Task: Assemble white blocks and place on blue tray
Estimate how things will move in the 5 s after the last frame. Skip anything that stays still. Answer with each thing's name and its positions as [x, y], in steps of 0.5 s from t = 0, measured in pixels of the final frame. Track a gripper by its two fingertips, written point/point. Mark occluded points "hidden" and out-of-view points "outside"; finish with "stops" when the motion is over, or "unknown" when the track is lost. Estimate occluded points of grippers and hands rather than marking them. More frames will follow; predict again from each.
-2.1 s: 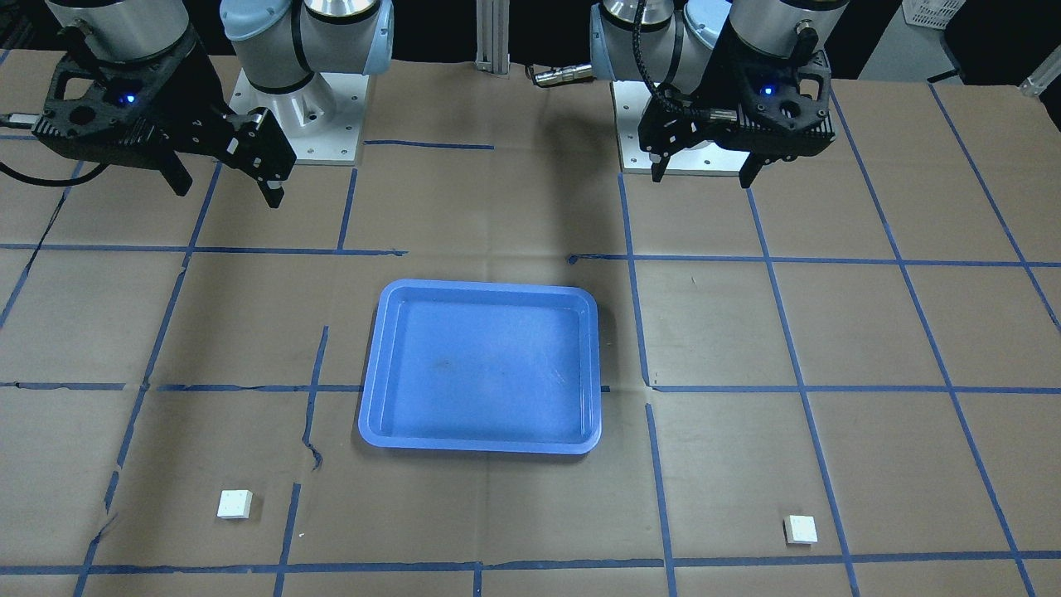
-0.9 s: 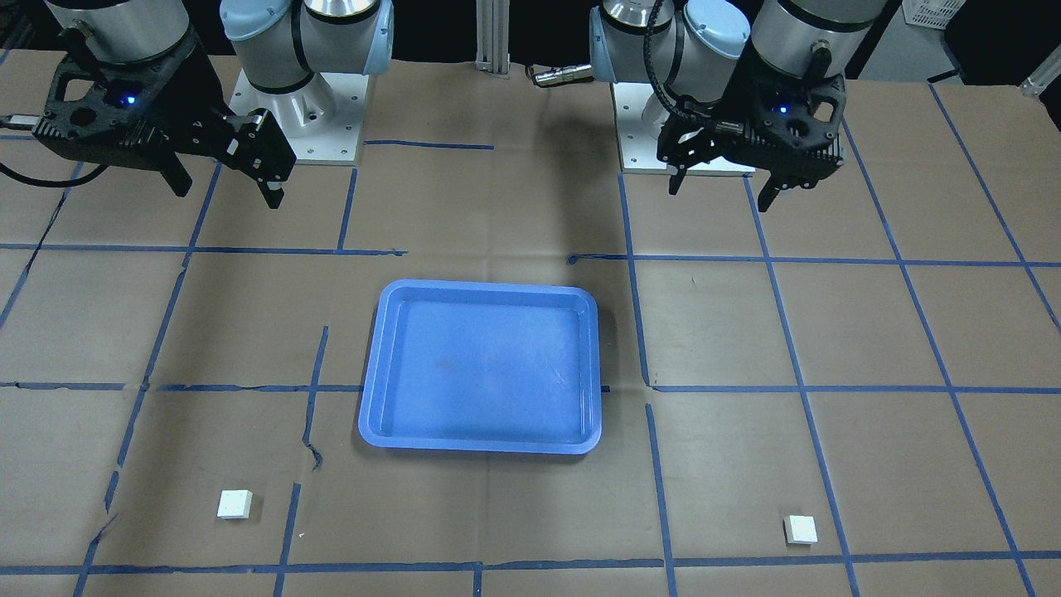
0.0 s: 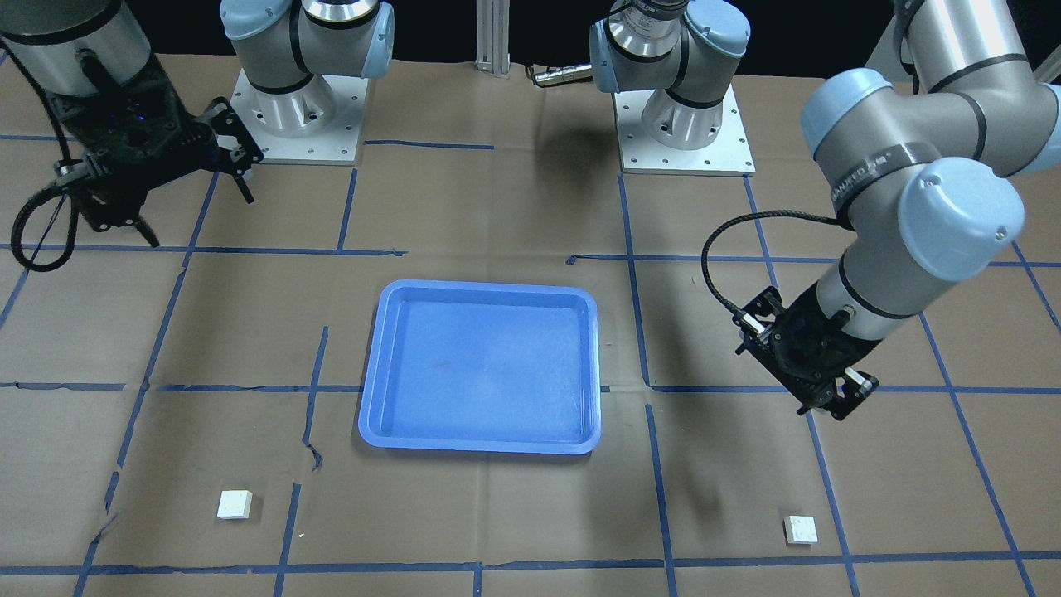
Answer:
white block: [801, 529] [801, 529] [801, 529] [801, 529] [799, 524] [797, 519] [751, 495] [653, 450] [571, 406] [517, 365] [494, 348]
robot's left gripper: [792, 389]/[733, 338] [807, 480]/[773, 416] [816, 529]/[795, 463] [813, 552]/[796, 488] [804, 554]/[791, 498] [803, 543]/[795, 514] [774, 521]/[768, 495] [661, 469]/[659, 444] [543, 403]/[540, 379] [506, 371]/[503, 350] [490, 357]/[489, 337]
robot's right gripper: [248, 201]/[161, 238] [151, 232]/[90, 299] [108, 299]/[79, 377] [138, 384]/[118, 465] [170, 437]/[149, 516] [193, 458]/[172, 531] [218, 466]/[197, 534] [230, 465]/[211, 532] [235, 465]/[217, 531] [238, 476]/[225, 522] [237, 483]/[228, 517]

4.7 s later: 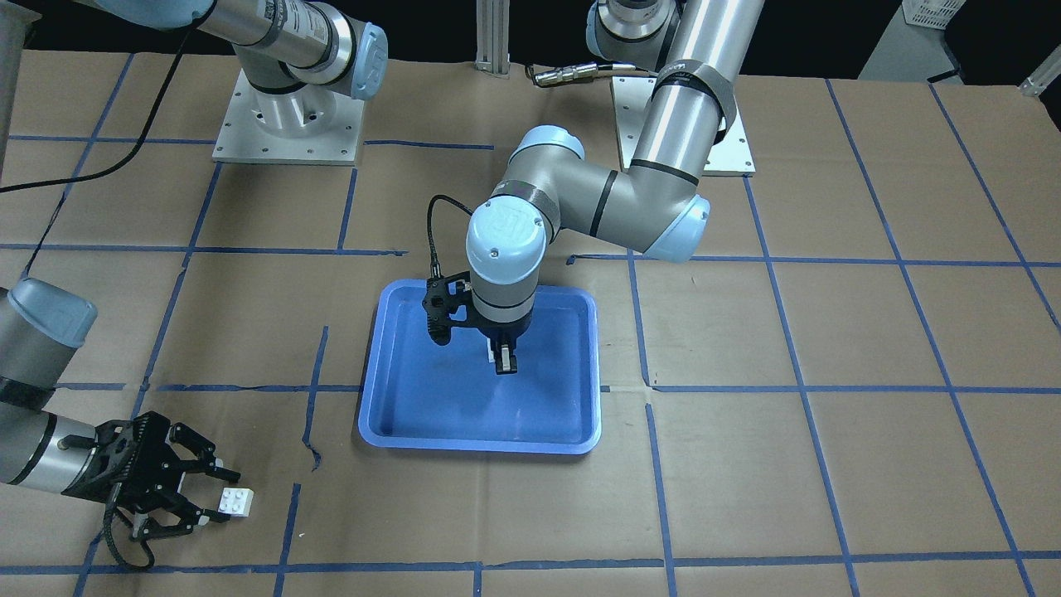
white block: [235, 502] [233, 503] [227, 505] [227, 494] [277, 427] [357, 380] [402, 361] [436, 349] [449, 345] [453, 345] [457, 345]
robot's left gripper: [500, 362]/[498, 341] [488, 356]/[487, 336] [487, 365]/[486, 325] [521, 339]/[514, 282] [567, 258]/[550, 199] [665, 220]/[619, 166] [704, 198]/[633, 163] [713, 188]/[634, 168] [716, 197]/[636, 184] stops
robot's right gripper: [238, 478]/[227, 520] [236, 488]/[229, 513] [225, 495]/[217, 521] [209, 483]/[198, 511] [267, 419]/[261, 446] [353, 368]/[352, 392] [421, 358]/[417, 379] [440, 340]/[437, 360] [451, 334]/[449, 354] stops

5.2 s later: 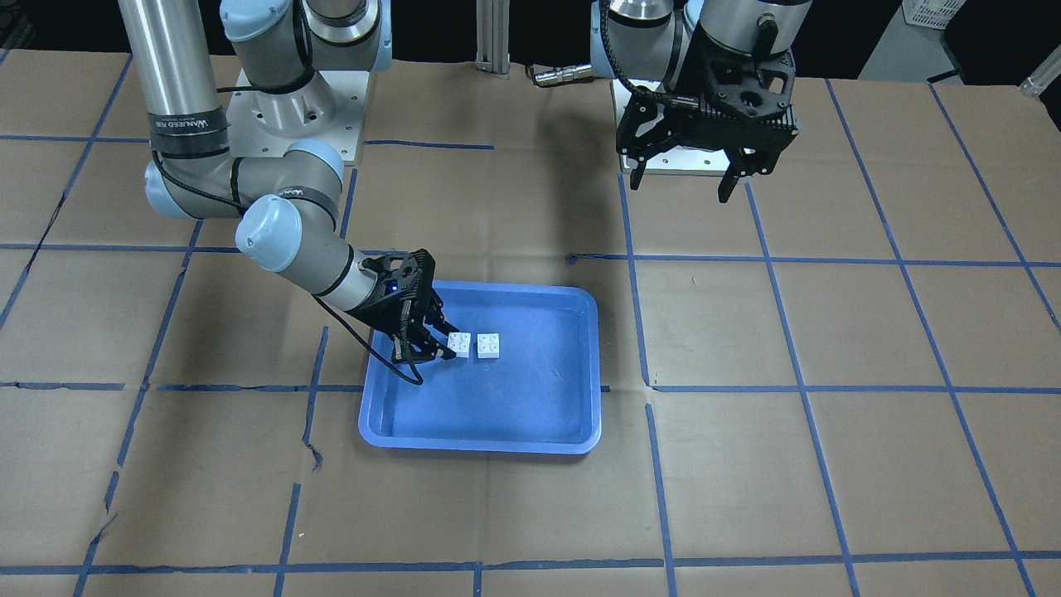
robot's right gripper: [457, 337]/[454, 356] [459, 339]/[457, 358] [463, 337]/[460, 356] [467, 335]/[464, 354] [467, 331]/[463, 357] [464, 317]/[457, 368] [463, 319]/[454, 370] [455, 327]/[440, 379] [425, 325]/[395, 381] [385, 322]/[329, 372] [334, 290]/[254, 306]

